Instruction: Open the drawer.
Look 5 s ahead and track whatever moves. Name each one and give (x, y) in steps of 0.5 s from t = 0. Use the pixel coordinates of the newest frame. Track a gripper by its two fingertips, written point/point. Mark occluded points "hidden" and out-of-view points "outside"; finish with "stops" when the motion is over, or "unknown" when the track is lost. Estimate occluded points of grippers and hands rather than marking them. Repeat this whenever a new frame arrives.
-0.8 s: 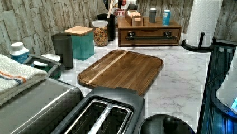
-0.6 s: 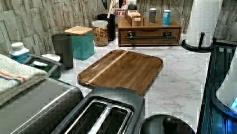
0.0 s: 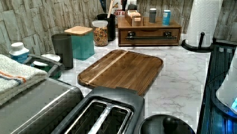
black robot gripper: (105, 12)/(123, 11) (124, 25)/(133, 23) (135, 31)/(140, 27) (141, 28)/(142, 24) (150, 34)/(149, 28) (155, 37)/(153, 31) (153, 39)/(152, 33) (151, 42)/(151, 36) (150, 44)/(149, 38) (149, 47)/(149, 40) (152, 49)/(150, 41)

